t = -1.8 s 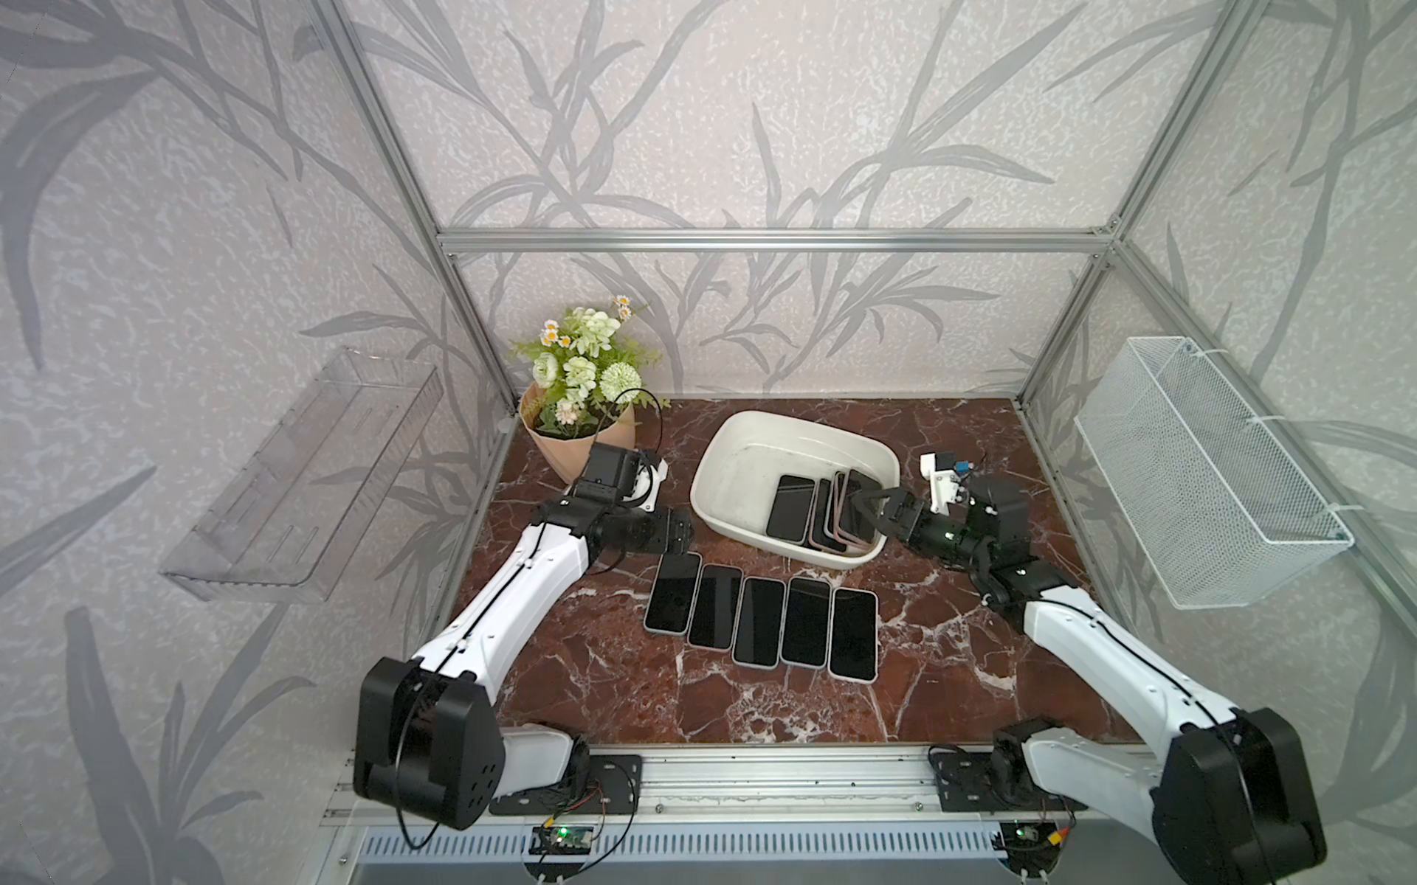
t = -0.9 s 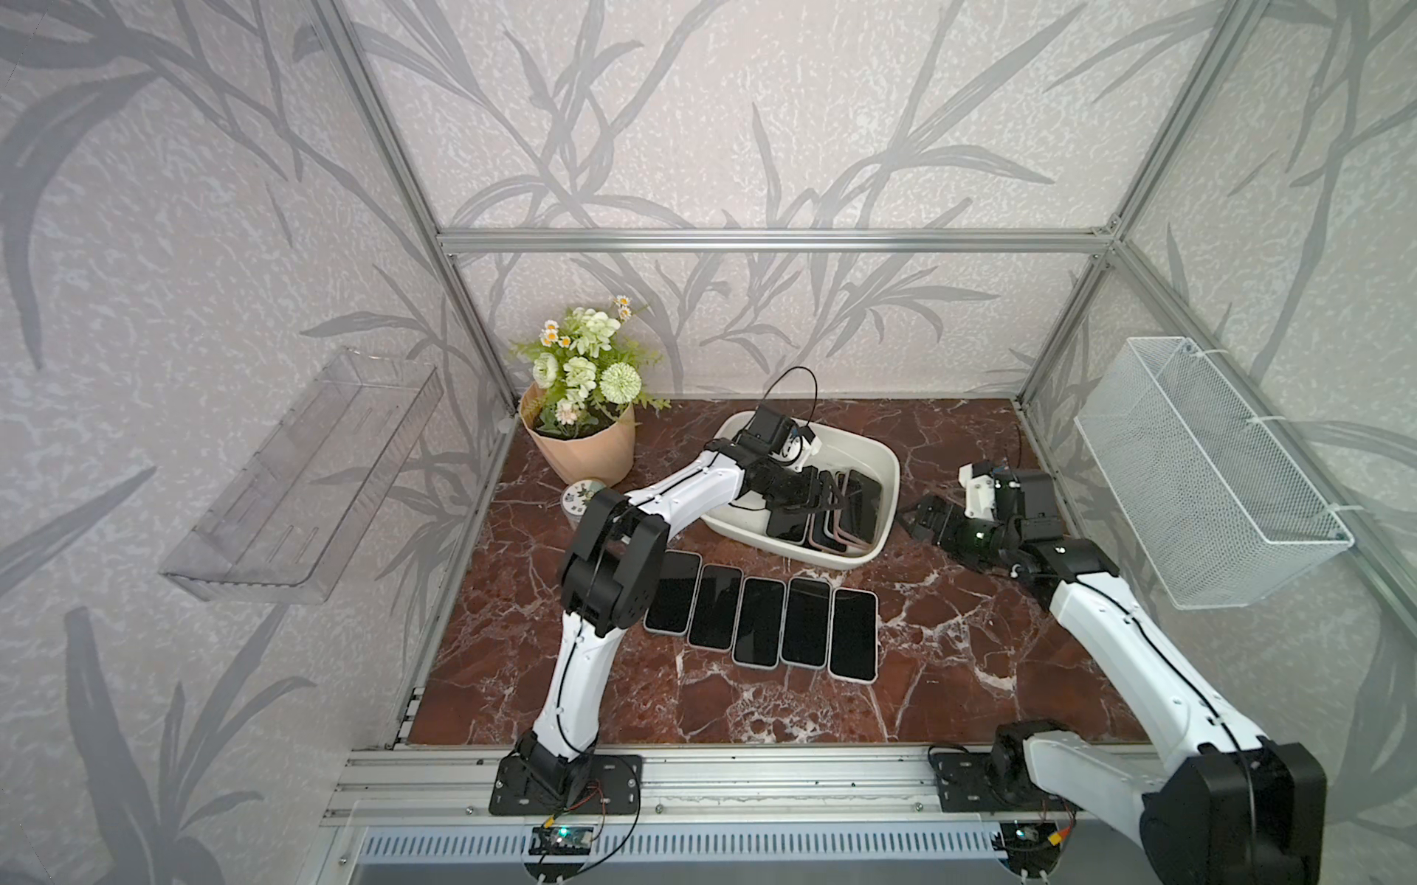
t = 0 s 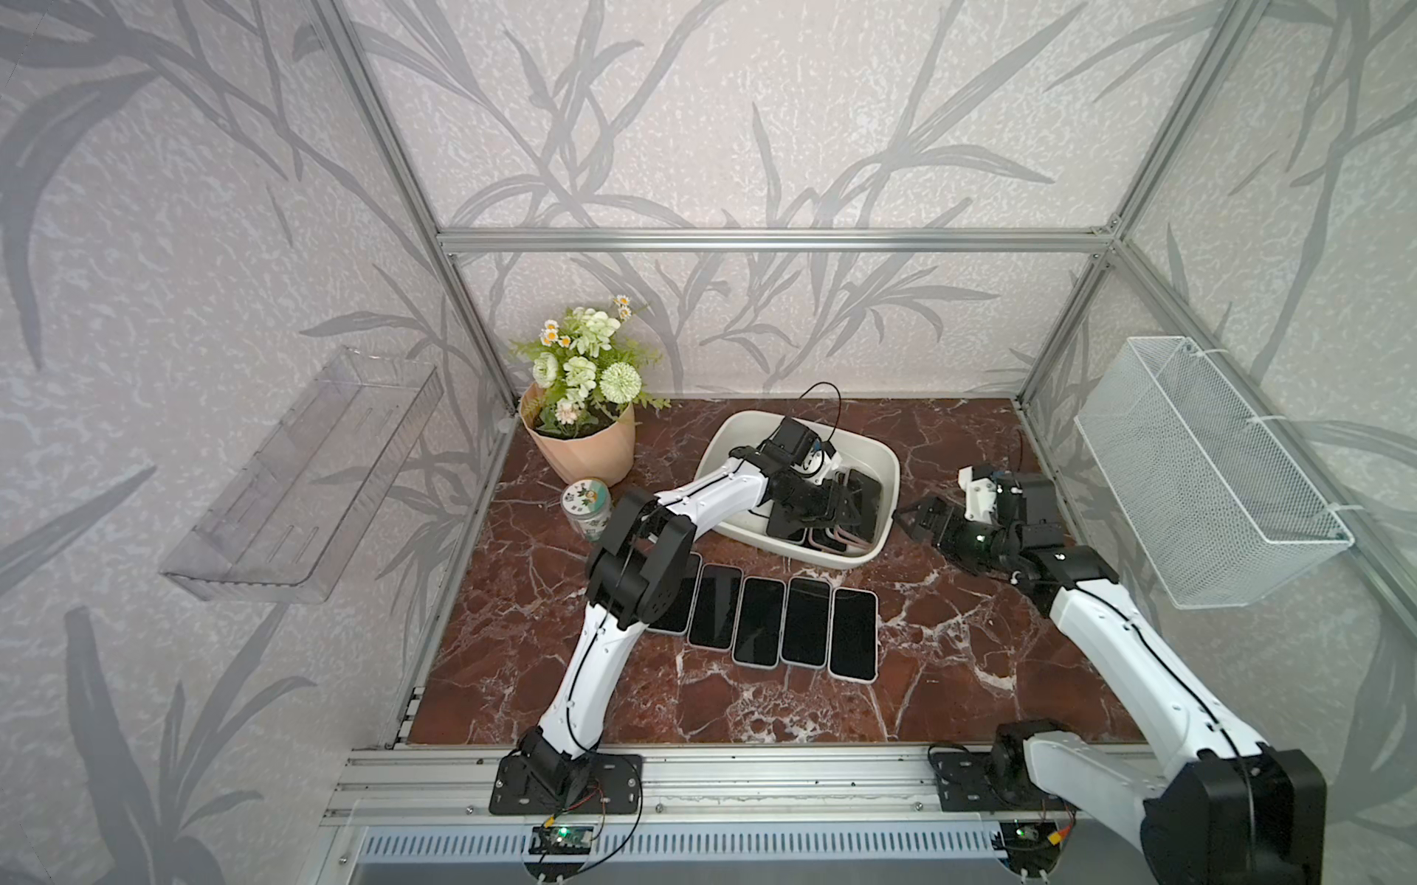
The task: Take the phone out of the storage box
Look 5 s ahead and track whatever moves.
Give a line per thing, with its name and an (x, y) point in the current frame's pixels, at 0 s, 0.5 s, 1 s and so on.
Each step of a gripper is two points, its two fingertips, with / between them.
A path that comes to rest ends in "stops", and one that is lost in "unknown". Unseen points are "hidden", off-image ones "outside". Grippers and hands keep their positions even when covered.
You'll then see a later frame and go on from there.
black phone: (859, 504) (859, 504) (862, 504) (863, 503) (865, 500) (867, 492) (868, 466) (877, 487) (890, 505) (899, 518) (902, 522)
robot's left gripper: (839, 524)/(861, 521) (841, 525)/(862, 522) (854, 523)/(875, 520) (863, 529)/(885, 527) (866, 524)/(881, 523) (867, 523)/(871, 523) (869, 489)/(873, 487) (876, 518)/(880, 516) (895, 536)/(898, 535) stops
robot's right gripper: (896, 515)/(931, 539) (895, 518)/(931, 542) (895, 520)/(930, 544) (896, 521)/(931, 545) (897, 521)/(933, 543) (898, 521)/(935, 544) (902, 500)/(930, 526) (894, 482)/(925, 508) (883, 487)/(917, 514) (871, 492)/(909, 518) (872, 496)/(905, 517)

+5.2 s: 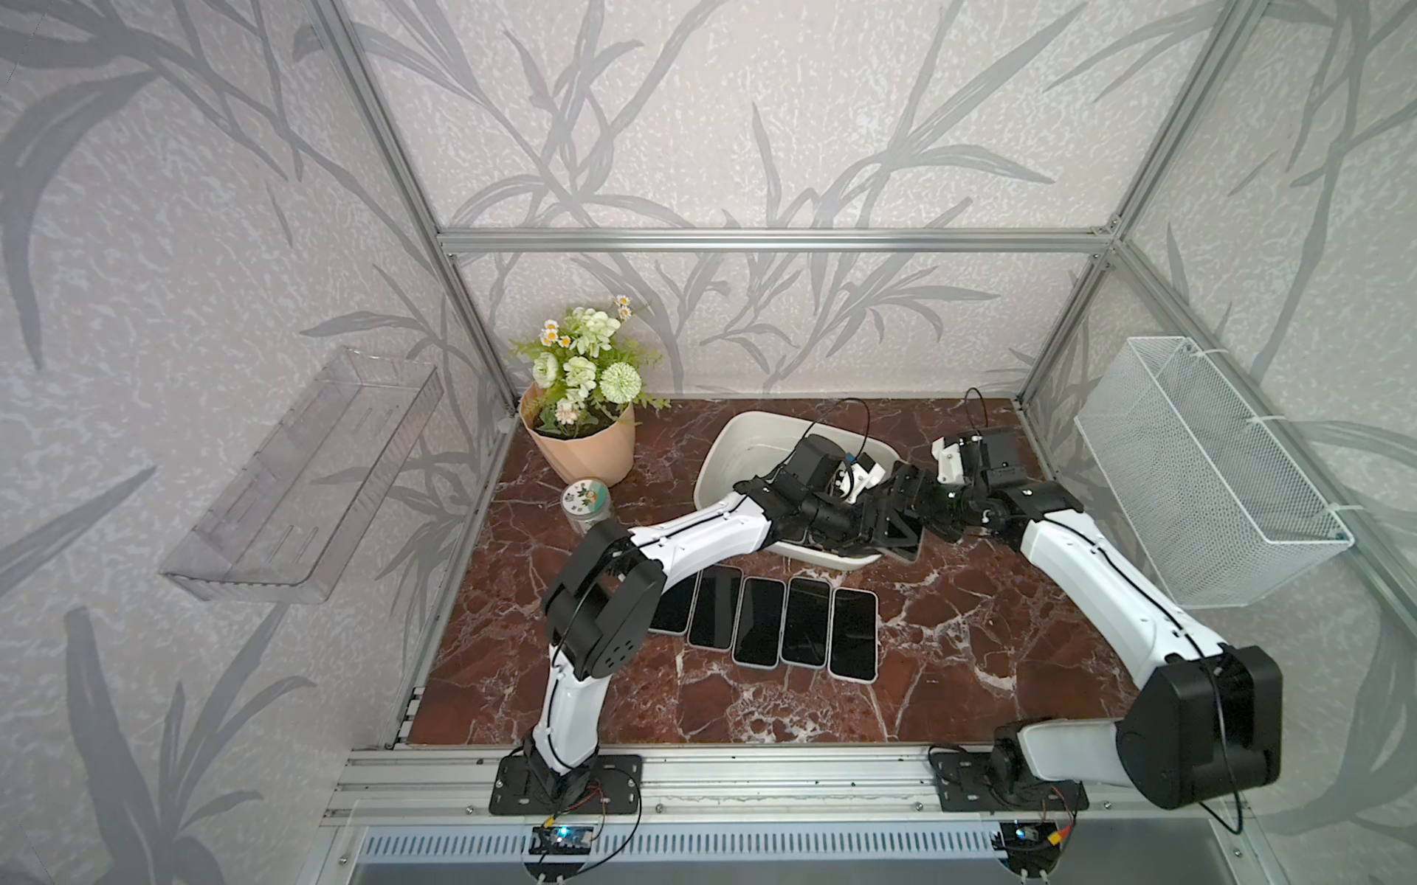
black phone: (903, 522) (930, 562) (922, 617) (921, 646) stops
robot's left gripper: (893, 549)/(916, 542) (862, 543)/(897, 535) (811, 518)/(846, 509) (800, 513)/(835, 504) (797, 515)/(833, 504) (770, 486)/(814, 481) (747, 469)/(795, 472) (759, 462)/(796, 467) (804, 491)/(832, 487) (840, 503)/(864, 498) (847, 486)/(872, 481)
robot's right gripper: (876, 493)/(909, 515) (904, 534)/(941, 557) (889, 608)/(931, 628) (891, 635)/(935, 653) (889, 634)/(938, 653) (898, 615)/(951, 633) (899, 548)/(950, 566) (882, 536)/(927, 552) (879, 542)/(923, 558) stops

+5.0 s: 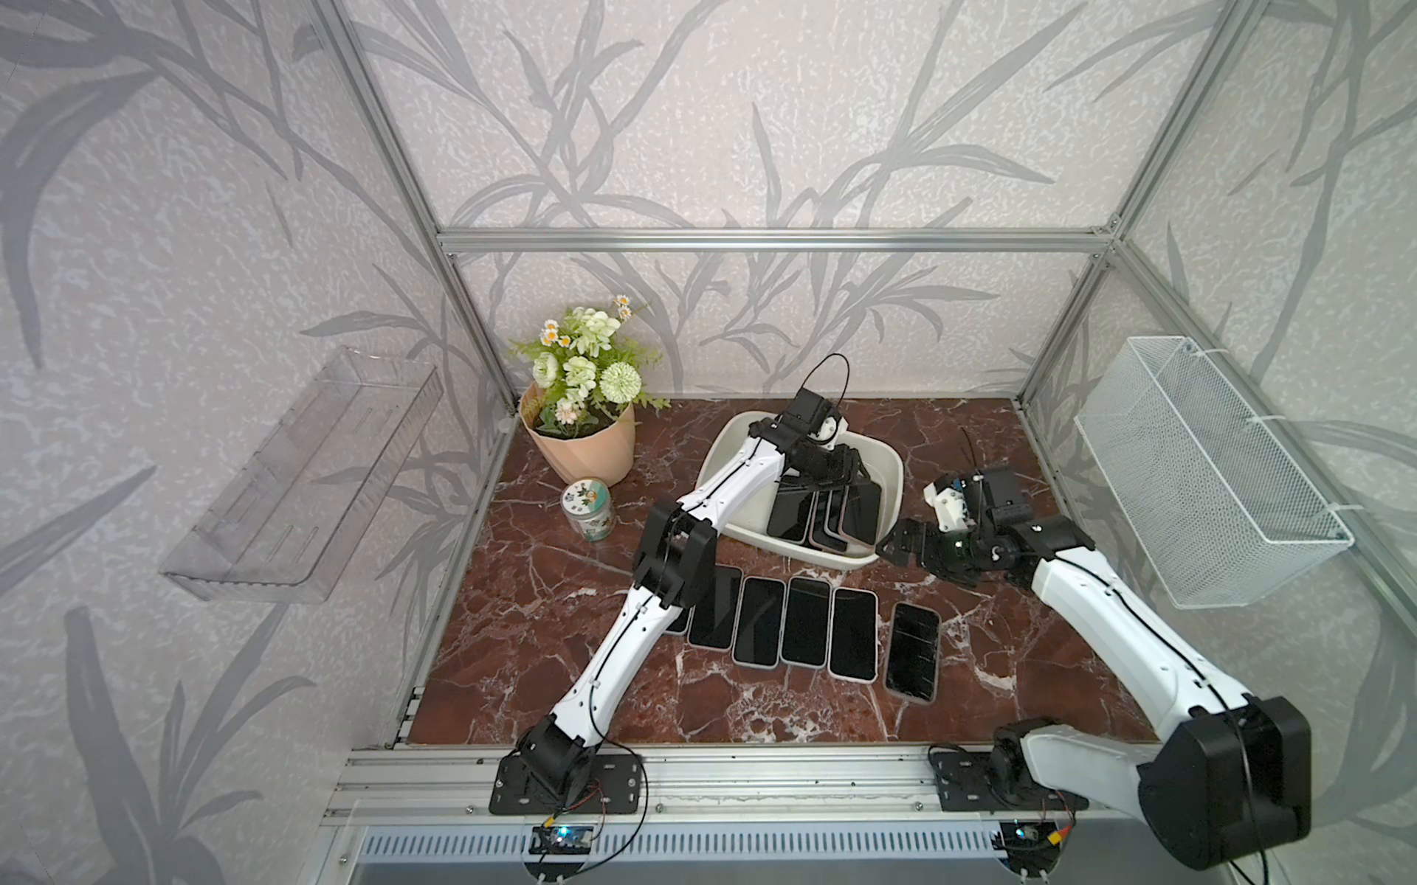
black phone with pink edge: (859, 511) (864, 518) (868, 538) (870, 538) (869, 536) (859, 530) (844, 522) (841, 520) (839, 520) stops
robot's left gripper: (847, 486)/(871, 481) (854, 502)/(880, 502) (863, 518)/(887, 517) (786, 488)/(815, 491) (789, 502)/(814, 503) (811, 511)/(833, 507) (759, 488)/(785, 484) (757, 502)/(782, 498) (755, 503)/(781, 499) (766, 506)/(787, 497) (777, 503)/(786, 497)
robot's right gripper: (879, 549)/(923, 565) (878, 550)/(922, 566) (879, 552)/(923, 567) (874, 550)/(915, 566) (857, 539)/(895, 563) (850, 503)/(892, 526) (827, 496)/(871, 512) (801, 485)/(844, 501) (802, 506)/(846, 525) (798, 496)/(839, 519) (800, 486)/(836, 512)

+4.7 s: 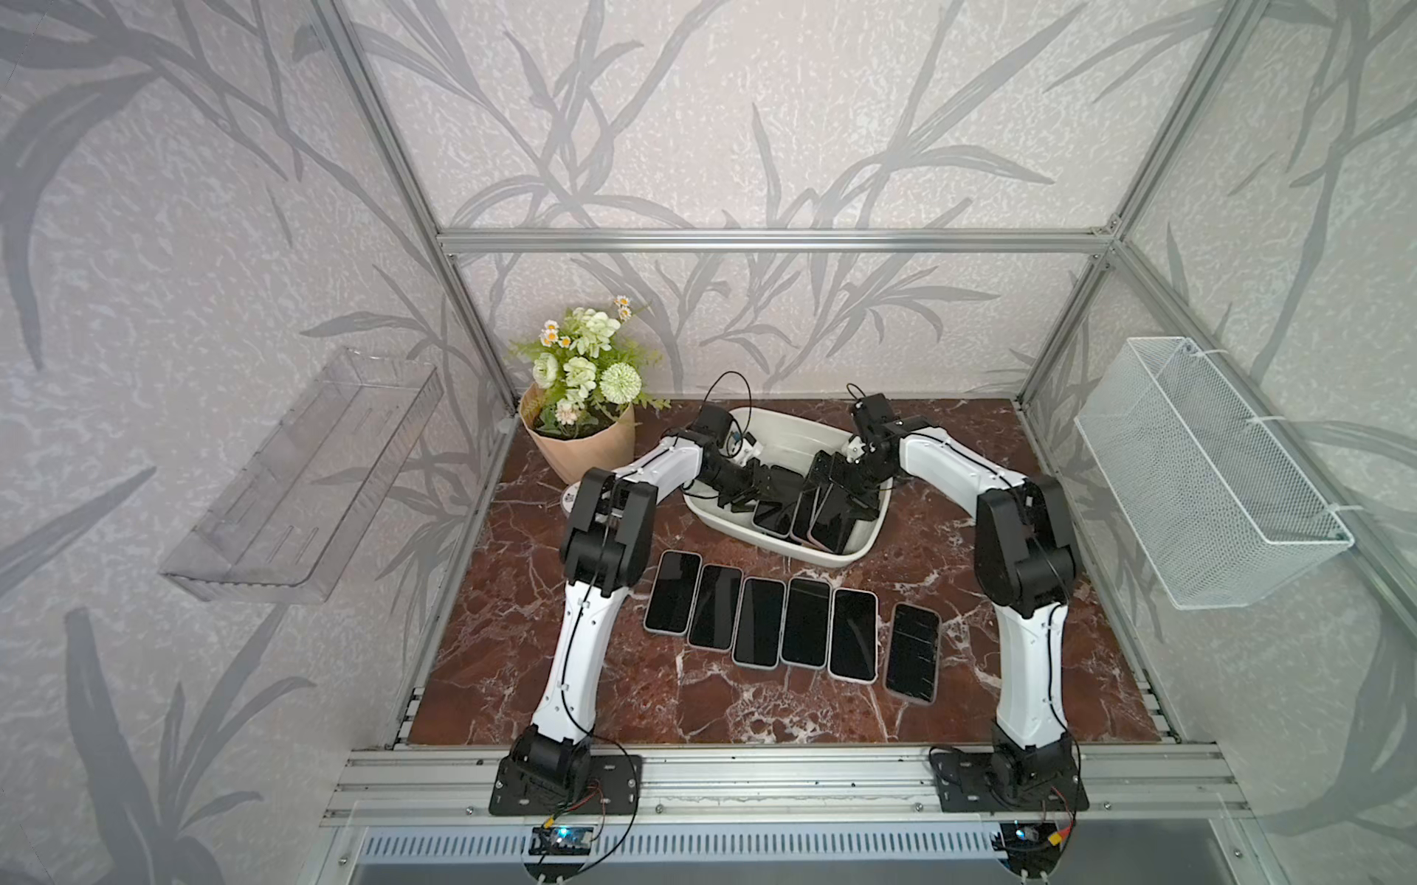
black phone: (777, 498) (779, 492) (770, 484) (696, 547) (648, 580) stops
robot's left gripper: (773, 506)/(787, 497) (783, 495)/(788, 493) (776, 477)/(780, 476) (710, 514)/(715, 514) (643, 568)/(648, 568) (648, 570)/(653, 569) (664, 570)/(669, 570) (648, 580)/(669, 578) (613, 557)/(665, 553) (726, 484)/(767, 476) (780, 474)/(801, 471)
robot's right gripper: (799, 491)/(838, 516) (797, 482)/(832, 508) (798, 493)/(835, 516) (814, 491)/(850, 515) (812, 503)/(847, 526) (821, 501)/(855, 524) (828, 500)/(862, 525) (827, 490)/(866, 512) (813, 493)/(857, 509) (825, 497)/(868, 514) (848, 506)/(891, 526)

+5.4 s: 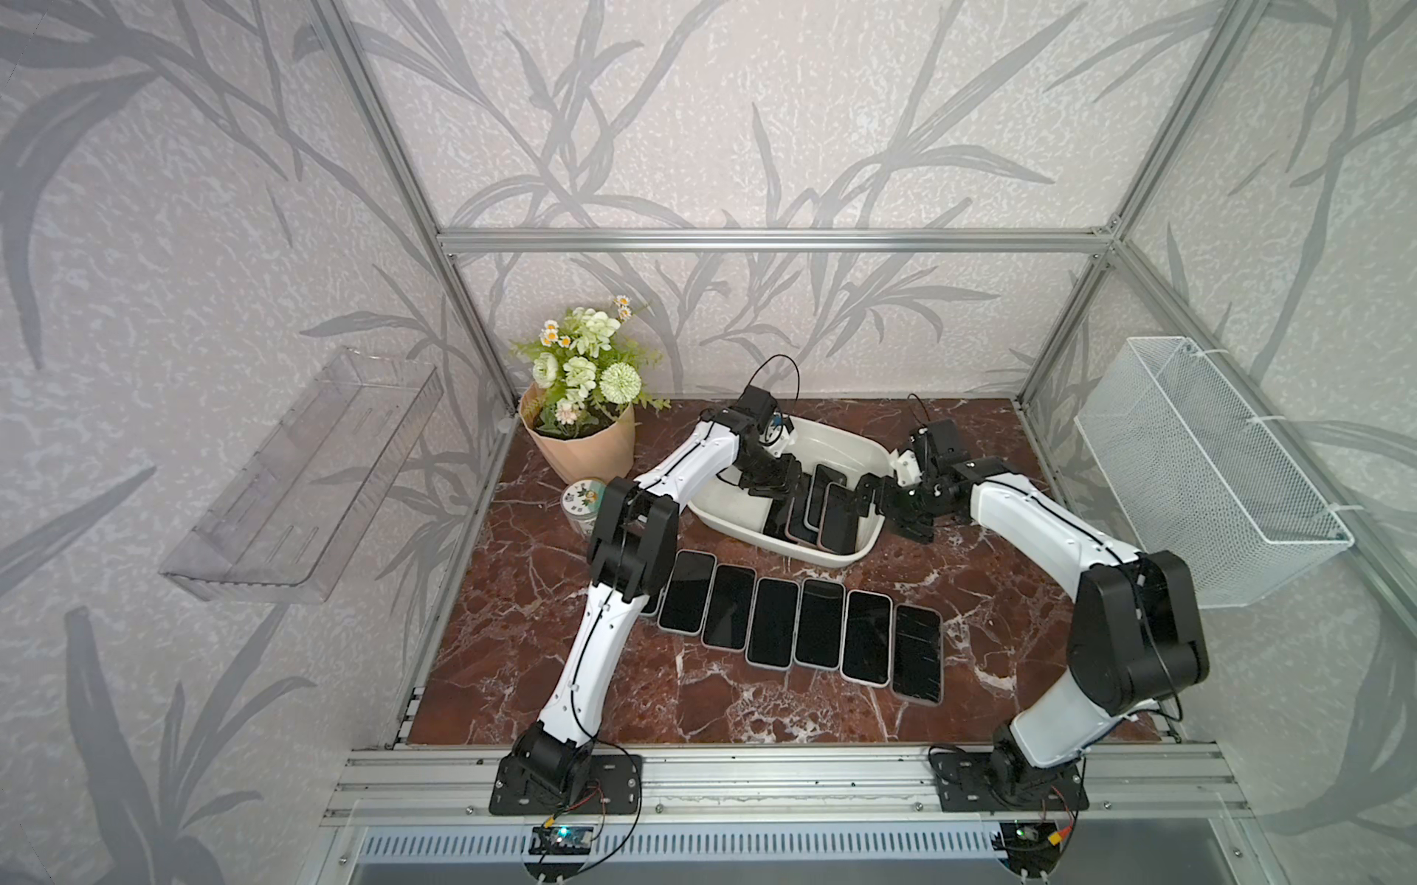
black phone with pink edge: (808, 509) (808, 509) (808, 507) (797, 470) (825, 463) (847, 462) (880, 477) (913, 500) (930, 525) (931, 535) (920, 538)
black phone with pink edge: (839, 520) (839, 520) (842, 520) (841, 520) (825, 505) (816, 503) (829, 516) stops
black phone: (786, 509) (786, 509) (786, 509) (780, 507) (763, 494) (756, 492) (768, 503) stops
robot's left gripper: (786, 494)/(806, 493) (796, 505)/(811, 505) (808, 500)/(811, 500) (784, 461)/(787, 461) (811, 464)/(813, 463) (831, 459)/(833, 458) (866, 472)/(868, 470) (892, 487)/(893, 486) (922, 528)/(924, 527) stops
robot's right gripper: (847, 507)/(889, 528) (848, 510)/(889, 531) (849, 507)/(889, 529) (844, 499)/(882, 522) (856, 466)/(861, 500) (852, 463)/(850, 491) (888, 479)/(890, 512) (935, 503)/(959, 537) (954, 504)/(983, 538) stops

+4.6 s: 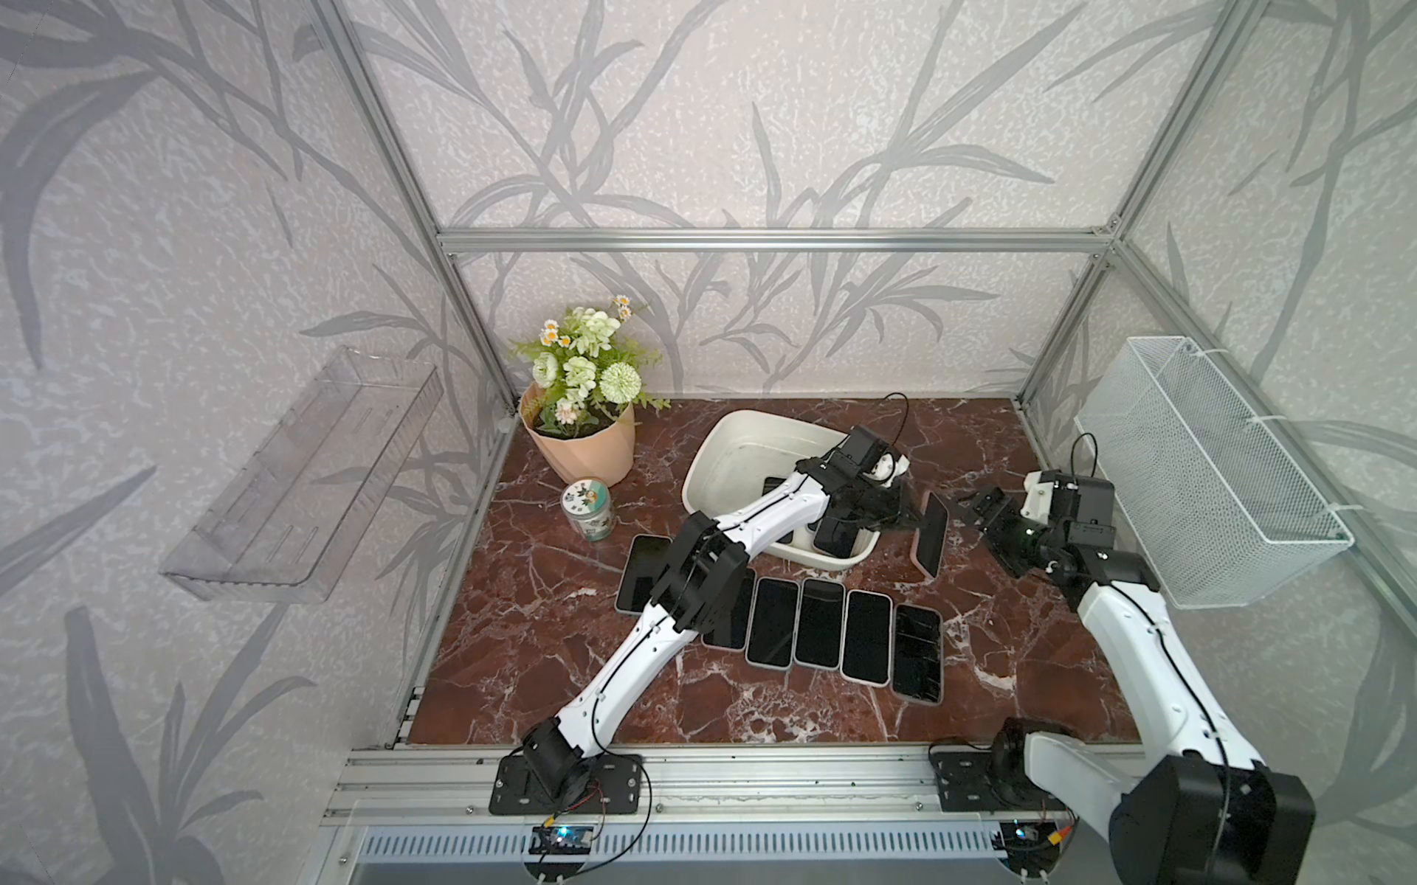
white storage box: (786, 489) (786, 489) (787, 489) (790, 489) (790, 489) (796, 491) (805, 494) stops
black phone with pink edge: (837, 522) (838, 522) (840, 522) (841, 522) (841, 522) (852, 520) (865, 518) (873, 518) stops
black phone: (830, 502) (831, 502) (833, 503) (835, 504) (835, 504) (840, 506) (848, 507) stops
black phone: (777, 509) (777, 509) (777, 509) (777, 509) (777, 509) (782, 512) (792, 517) (802, 519) stops
robot's left gripper: (922, 527)/(926, 525) (918, 524)/(935, 520) (860, 487)/(888, 486) (805, 510)/(830, 513) (822, 528)/(842, 530) (838, 523)/(851, 523) (851, 522)/(855, 522) (856, 525)/(867, 525) (858, 524)/(870, 523) stops
robot's right gripper: (953, 501)/(981, 535) (952, 500)/(980, 535) (949, 497)/(976, 531) (920, 501)/(949, 531) (920, 502)/(948, 532) (916, 504)/(945, 534) (914, 502)/(943, 532) (910, 504)/(939, 533) (893, 516)/(925, 543) (895, 533)/(903, 538) (891, 530)/(899, 535)

